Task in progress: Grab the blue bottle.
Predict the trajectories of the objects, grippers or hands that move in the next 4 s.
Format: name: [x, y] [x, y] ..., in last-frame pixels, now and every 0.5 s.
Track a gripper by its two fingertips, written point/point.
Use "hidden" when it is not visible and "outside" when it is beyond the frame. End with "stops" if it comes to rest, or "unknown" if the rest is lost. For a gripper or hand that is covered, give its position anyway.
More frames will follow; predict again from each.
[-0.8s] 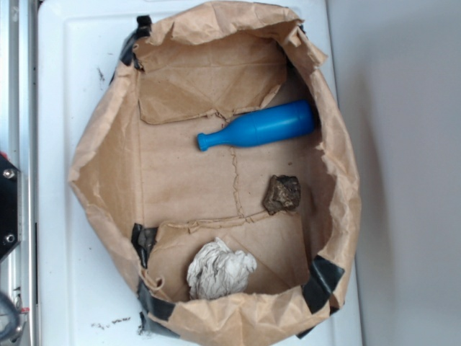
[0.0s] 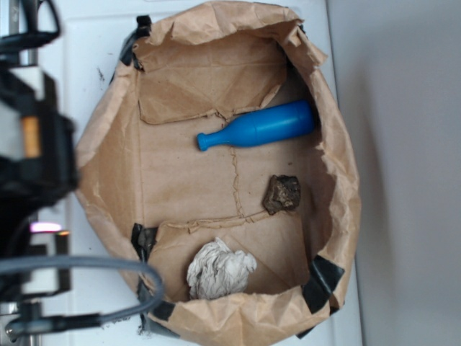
black robot gripper: outside outside [202, 209]/[207, 108] [223, 203]/[227, 114] [256, 204]/[260, 125] [275, 204]/[279, 129] [274, 185]/[277, 110] [272, 169]/[274, 97] [272, 180]/[275, 112]

